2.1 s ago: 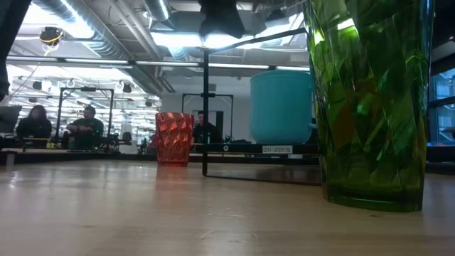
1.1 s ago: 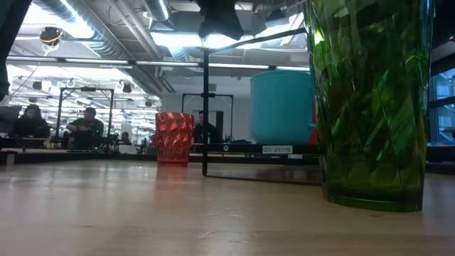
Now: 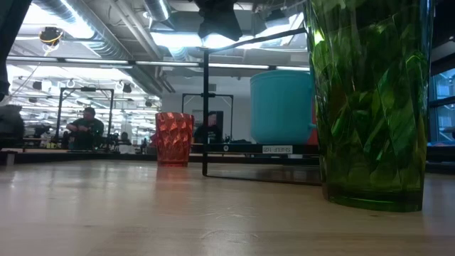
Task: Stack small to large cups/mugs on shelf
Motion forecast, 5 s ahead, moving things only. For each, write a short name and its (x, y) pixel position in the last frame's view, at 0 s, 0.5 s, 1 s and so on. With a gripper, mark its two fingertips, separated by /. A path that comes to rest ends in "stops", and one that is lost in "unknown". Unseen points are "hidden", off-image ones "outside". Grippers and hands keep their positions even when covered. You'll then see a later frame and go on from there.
red faceted translucent cup: (174, 139) (174, 139) (174, 139) (174, 139) (174, 139) (174, 139) (174, 139) (174, 139) (173, 139) (178, 134) (207, 101)
robot's left gripper: (238, 40)/(240, 37) (238, 40)/(240, 37) (238, 40)/(240, 37) (232, 46)/(233, 43) (209, 63)/(210, 61) (167, 113)/(167, 111) (175, 116)/(176, 114) (175, 119)/(175, 118) (166, 132)/(167, 131) (169, 131)/(169, 131) (202, 98)/(202, 98)
robot's right gripper: (325, 98)/(325, 99) (323, 98)/(323, 99) (322, 88)/(325, 93) (284, 4)/(284, 13) outside outside outside outside outside outside/(276, 1) outside/(295, 8)

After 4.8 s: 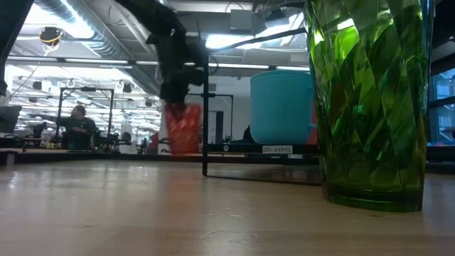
red faceted translucent cup: (183, 129) (243, 60) (287, 68) (299, 70) (301, 87) hidden hidden hidden hidden hidden hidden
robot's left gripper: (180, 122)/(180, 122) (232, 62)/(232, 62) (273, 70)/(273, 70) (285, 72)/(285, 72) (286, 90)/(286, 90) (283, 103)/(283, 103) (290, 100)/(291, 99) (290, 100)/(291, 99) (290, 100)/(291, 98) (291, 99)/(292, 98) (295, 105)/(298, 102)
robot's right gripper: outside/(281, 5) (319, 17)/(324, 28) (352, 34)/(362, 43) (359, 41)/(370, 49) (340, 23)/(347, 35) (330, 52)/(339, 64) (335, 63)/(342, 71) (335, 64)/(336, 66) stops

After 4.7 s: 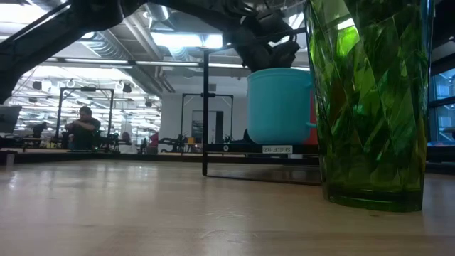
robot's left gripper: (293, 105)/(294, 103) (294, 105)/(297, 102) (284, 92)/(287, 89) (275, 113)/(278, 111) (280, 110)/(283, 107) (269, 108)/(272, 105) (274, 44)/(276, 39) (269, 16)/(270, 12) (272, 12)/(273, 7) stops
robot's right gripper: (331, 63)/(333, 65) (332, 63)/(333, 65) (337, 64)/(339, 66) (344, 74)/(344, 75) (341, 79)/(342, 79) (351, 70)/(351, 70) (349, 75)/(349, 76) (339, 84)/(339, 84) (325, 86)/(325, 86) (324, 69)/(325, 70) (341, 84)/(342, 85)

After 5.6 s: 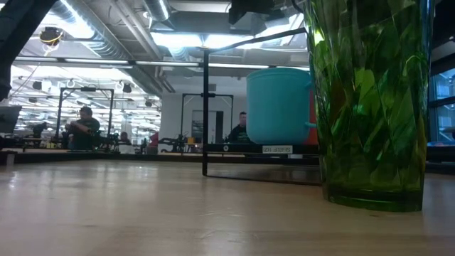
tall green faceted tumbler: (371, 96) (371, 96) (371, 96) (371, 96) (371, 96) (371, 96) (371, 96) (366, 74) (357, 38) (348, 1) (335, 23)
opaque coral cup: (316, 114) (316, 114) (316, 114) (316, 114) (316, 114) (316, 114) (316, 114) (313, 114) (307, 113) (301, 113) (300, 113)
black metal shelf: (285, 116) (285, 116) (285, 116) (285, 116) (285, 116) (285, 116) (285, 116) (283, 116) (279, 117) (275, 117) (275, 117)
robot's left gripper: (272, 11)/(273, 6) (272, 11)/(273, 6) (272, 11)/(274, 6) (272, 11)/(273, 6) (272, 11)/(273, 7) (254, 25)/(255, 22) (229, 17)/(230, 14) (225, 20)/(225, 17) stops
robot's right gripper: (327, 84)/(327, 84) (332, 79)/(333, 80) (325, 92)/(326, 92) (325, 79)/(325, 80) outside outside outside/(405, 19) (385, 16)/(413, 36) (415, 13)/(418, 15) outside outside

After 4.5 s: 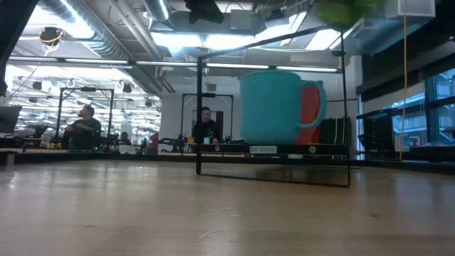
tall green faceted tumbler: (348, 1) (335, 23) (322, 44) (301, 76) (307, 102) (312, 106) (313, 109) stops
robot's left gripper: (223, 22)/(224, 19) (223, 22)/(224, 19) (223, 22)/(224, 19) (224, 22)/(225, 19) (224, 22)/(225, 19) (224, 22)/(225, 19) (225, 22)/(226, 19) (224, 23)/(226, 20) (224, 23)/(226, 20) (225, 22)/(226, 19) (232, 13)/(234, 10)
robot's right gripper: outside outside (349, 26)/(350, 26) (318, 62)/(319, 62) (319, 86)/(319, 86) (325, 87)/(325, 87) (325, 96)/(326, 97) (325, 97)/(326, 97) (322, 95)/(328, 97) (319, 71)/(326, 75) outside

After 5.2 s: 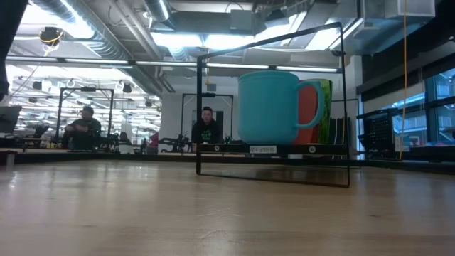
robot's left gripper: outside outside outside outside (116, 7)/(113, 1) (123, 55)/(120, 50) stops
robot's right gripper: outside outside outside outside outside/(385, 5) (386, 36)/(373, 46) (385, 41)/(372, 50) stops

